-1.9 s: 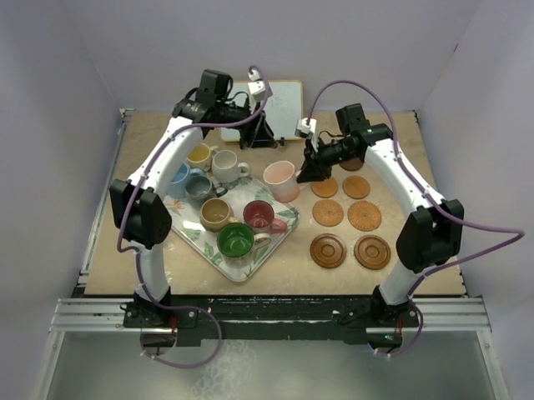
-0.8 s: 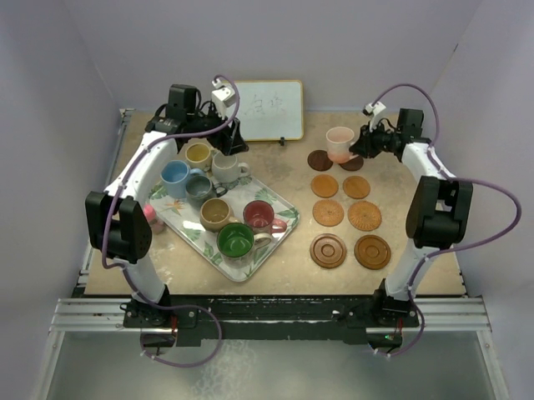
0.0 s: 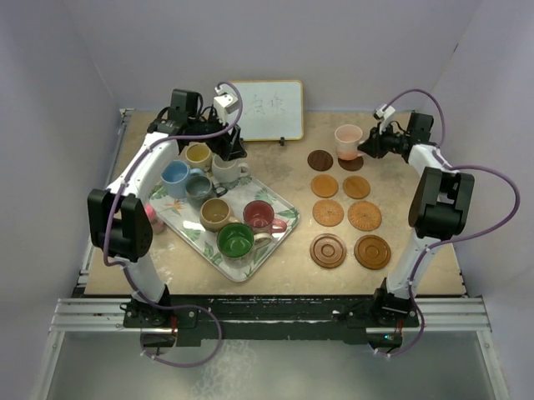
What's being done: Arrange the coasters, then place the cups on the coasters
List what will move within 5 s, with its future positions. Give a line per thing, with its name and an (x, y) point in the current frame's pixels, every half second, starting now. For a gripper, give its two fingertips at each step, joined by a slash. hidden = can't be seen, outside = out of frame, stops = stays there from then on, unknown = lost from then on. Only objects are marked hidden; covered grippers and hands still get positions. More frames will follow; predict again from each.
robot's left gripper: (233, 140)/(247, 154) (235, 142)/(248, 156) (237, 141)/(250, 155) (238, 141)/(251, 155) (239, 142)/(251, 156) (240, 143)/(252, 158) (237, 142)/(250, 158) (217, 143)/(234, 158) (214, 138)/(226, 146) (215, 145)/(224, 152) (218, 150)/(225, 155)
robot's right gripper: (358, 147)/(360, 144) (360, 147)/(362, 145) (360, 150)/(362, 148) (360, 154)/(362, 151) (363, 155)/(365, 152) (362, 157)/(366, 153) (363, 162)/(370, 155) (378, 155)/(391, 146) (378, 169)/(391, 162) (376, 175)/(389, 169) (375, 178)/(388, 173)

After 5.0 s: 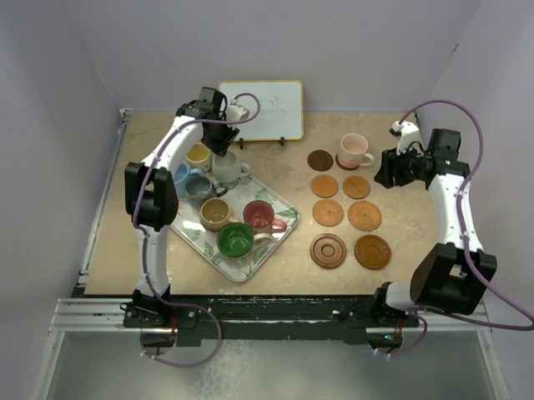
white mug: (228, 167) (228, 167) (229, 166) (232, 167) (238, 164) (252, 164) (265, 164) (268, 165) (266, 171) (286, 162) (313, 144)
robot's left gripper: (218, 150)/(225, 155) (219, 153)/(223, 157) (221, 154)/(223, 155) (225, 154)/(226, 155) (231, 153)/(233, 154) (244, 147)/(246, 149) (257, 149)/(259, 150) (261, 150)/(263, 151) (260, 150)/(261, 151) (255, 139)/(257, 141) (235, 129)/(251, 139)
robot's right gripper: (375, 178)/(388, 173) (375, 178)/(387, 173) (371, 179)/(383, 174) (371, 176)/(382, 172) (359, 171)/(368, 166) (336, 166)/(344, 162) (299, 166)/(305, 157) (286, 176)/(291, 165) (279, 176)/(280, 173) (292, 175)/(293, 173) (325, 151)/(328, 149)

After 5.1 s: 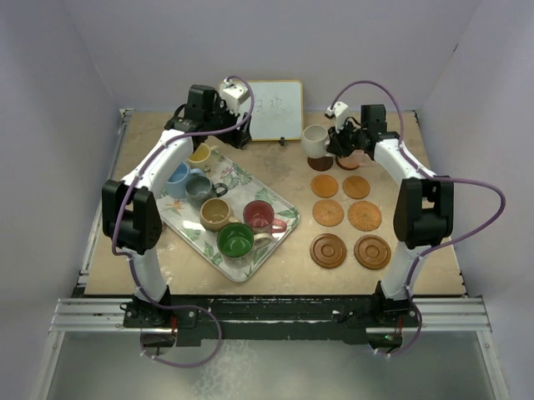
white mug: (316, 142) (321, 146) (321, 145) (319, 147) (319, 149) (320, 151) stops
robot's left gripper: (235, 129)/(251, 140) (233, 129)/(252, 141) (235, 128)/(253, 140) (235, 129)/(253, 140) (235, 129)/(253, 140) (234, 134)/(252, 145) (232, 132)/(250, 144) (189, 128)/(213, 137) (176, 148)/(195, 153) (184, 156)/(193, 158) (191, 154)/(194, 155)
robot's right gripper: (326, 149)/(329, 146) (331, 150)/(334, 148) (332, 151)/(335, 148) (328, 154)/(331, 151) (328, 156)/(331, 154) (329, 163)/(333, 160) (329, 166)/(337, 161) (333, 159)/(343, 150) (338, 180)/(347, 172) (340, 188)/(348, 180) (340, 188)/(347, 181)

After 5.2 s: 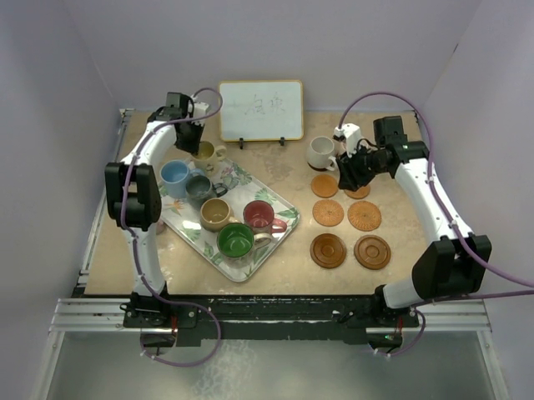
yellow mug: (207, 157) (242, 142) (271, 150) (276, 157) (293, 165) (319, 174) (344, 178) (353, 177) stops
robot's left gripper: (196, 152)/(198, 153) (247, 133)/(249, 135) (269, 142)/(271, 144) (277, 150)/(279, 152) (277, 154)/(278, 156) (255, 131)/(268, 144) (243, 134)/(258, 148) stops
robot's right gripper: (339, 186)/(346, 178) (317, 171)/(327, 158) (297, 168)/(307, 149) (292, 167)/(297, 155) (291, 166)/(292, 164) (322, 184)/(324, 182) (352, 187)/(354, 185) (361, 181)/(364, 179) (361, 179)/(363, 177) (364, 180)/(366, 178) (365, 181)/(369, 177)

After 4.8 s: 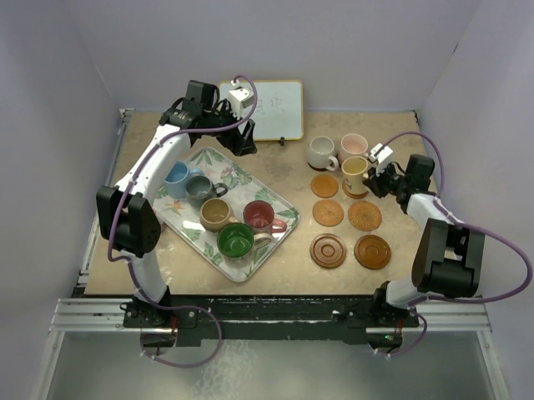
smooth orange wooden coaster: (355, 187) (351, 185) (350, 184) (350, 184) (350, 184) (350, 184) (350, 184) (349, 184) (348, 183) (346, 181) (344, 180)
robot's right gripper: (364, 180)/(366, 178) (364, 183)/(369, 179) (366, 184)/(369, 181) (366, 183)/(369, 181) (367, 176)/(370, 174) (364, 172)/(367, 170) (359, 170)/(362, 167) (358, 176)/(361, 174) (359, 177)/(361, 175) (360, 182)/(363, 179) (361, 186)/(366, 181)

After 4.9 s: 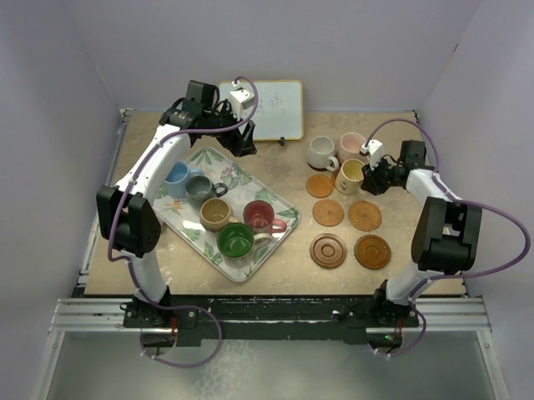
yellow mug: (350, 177) (351, 175) (353, 174) (351, 172) (348, 170) (349, 175) (353, 178) (359, 180) (364, 179) (357, 169) (350, 171)
robot's right gripper: (361, 187)/(364, 183) (363, 186)/(368, 181) (364, 185)/(366, 183) (365, 175)/(367, 173) (359, 179)/(360, 177) (362, 184)/(364, 182) (367, 187)/(369, 185) (374, 190)/(376, 188) (378, 192)/(380, 189) (372, 177)/(374, 175) (363, 179)/(365, 177)

